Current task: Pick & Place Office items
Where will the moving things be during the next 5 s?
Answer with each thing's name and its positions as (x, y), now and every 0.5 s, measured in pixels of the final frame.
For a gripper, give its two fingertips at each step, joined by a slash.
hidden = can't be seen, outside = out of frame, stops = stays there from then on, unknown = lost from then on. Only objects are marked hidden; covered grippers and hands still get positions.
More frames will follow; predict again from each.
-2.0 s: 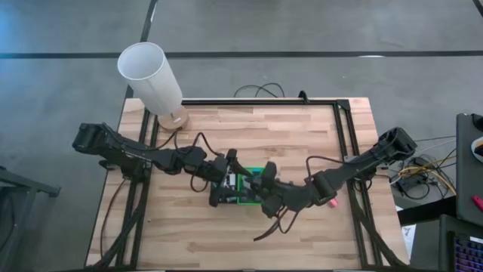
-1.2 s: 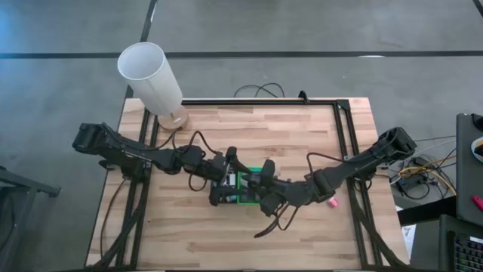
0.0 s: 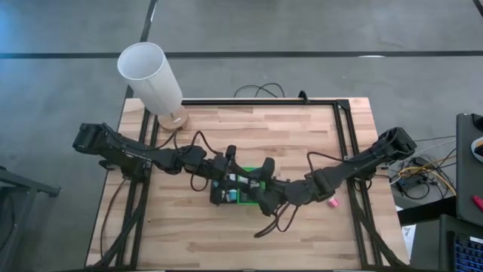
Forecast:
small bottle with white label: (241, 180) (237, 178) (221, 175) (220, 179) stops
robot's left gripper: (252, 179)/(250, 186) (246, 177)/(245, 183) (227, 174)/(227, 180) (221, 181)/(221, 187) (225, 189)/(225, 194) (225, 189)/(224, 204) (210, 174)/(210, 190) (176, 150)/(182, 166) (167, 150)/(172, 164) (168, 151)/(174, 165) (164, 149)/(172, 161)
robot's right gripper: (242, 188)/(241, 175) (250, 185)/(250, 168) (260, 198)/(259, 179) stops

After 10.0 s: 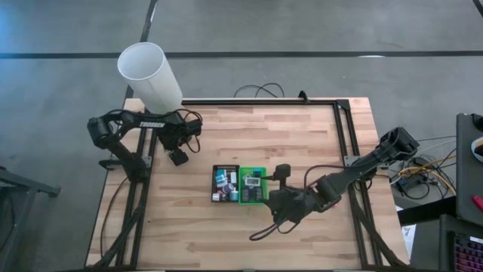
robot's left gripper: (166, 148)/(171, 156) (165, 148)/(170, 156) (174, 140)/(179, 149) (195, 150)/(198, 159) (211, 168)/(212, 179) (229, 176)/(228, 188) (223, 179)/(223, 190) stops
robot's right gripper: (260, 198)/(261, 178) (260, 198)/(261, 178) (260, 198)/(261, 178) (260, 198)/(261, 178) (260, 198)/(261, 178) (261, 198)/(261, 178) (262, 198)/(262, 178) (262, 200)/(262, 181) (264, 200)/(264, 180) (300, 191)/(309, 175) (319, 199)/(333, 188)

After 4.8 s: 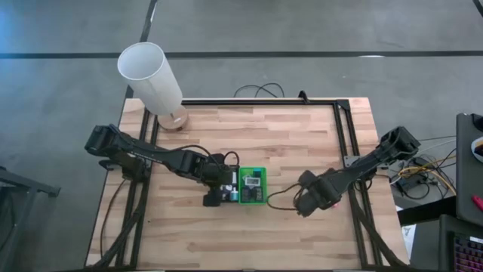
pink bottle with white cap: (331, 202) hidden hidden hidden hidden hidden hidden hidden hidden hidden (278, 181)
robot's left gripper: (225, 177)/(224, 191) (226, 177)/(224, 191) (225, 177)/(224, 191) (225, 177)/(224, 191) (225, 177)/(224, 191) (225, 177)/(224, 191) (226, 177)/(225, 191) (234, 174)/(232, 189) (240, 164)/(239, 178) (254, 161)/(251, 176) (259, 159)/(256, 175)
robot's right gripper: (308, 198)/(320, 185) (330, 202)/(344, 192) (323, 210)/(337, 199) (327, 212)/(341, 202) (329, 210)/(340, 203) (329, 212)/(337, 206) (331, 207)/(335, 204) (317, 186)/(321, 182) (295, 168)/(297, 163) (288, 170)/(291, 165) (275, 178)/(278, 174)

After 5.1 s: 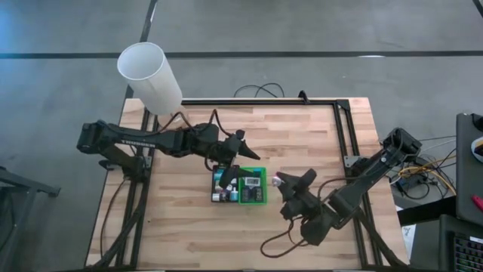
pink bottle with white cap: (277, 181) (272, 173) (263, 172) (259, 170) (257, 170) (256, 169) (245, 166) (230, 176) (225, 179) (224, 181) (225, 183)
robot's left gripper: (259, 159)/(256, 174) (260, 160)/(257, 174) (260, 159)/(257, 174) (260, 159)/(257, 174) (259, 164)/(257, 172) (257, 166)/(256, 173) (245, 163)/(244, 169) (229, 173)/(229, 179) (224, 177)/(224, 183) (221, 177)/(222, 185) (224, 172)/(224, 189)
robot's right gripper: (275, 178)/(277, 174) (270, 171)/(272, 167) (262, 170)/(264, 165) (257, 168)/(259, 163) (255, 170)/(256, 164) (253, 174)/(256, 161) (261, 173)/(264, 160) (271, 176)/(275, 162) (275, 180)/(279, 167) (278, 180)/(281, 167) (281, 180)/(285, 167)

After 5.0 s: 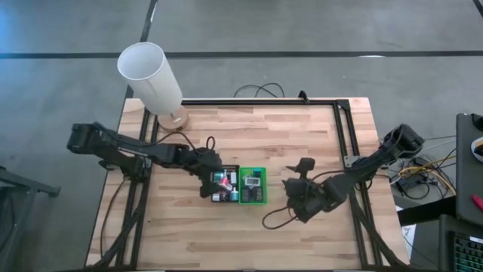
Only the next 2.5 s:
robot's left gripper: (224, 172)/(224, 189) (223, 166)/(220, 185) (210, 161)/(208, 180) (205, 161)/(202, 180) (203, 160)/(200, 179) (200, 162)/(195, 181)
robot's right gripper: (281, 180)/(285, 167) (293, 177)/(298, 165) (297, 179)/(299, 168) (297, 178)/(299, 167) (295, 176)/(296, 166) (292, 169)/(293, 159)

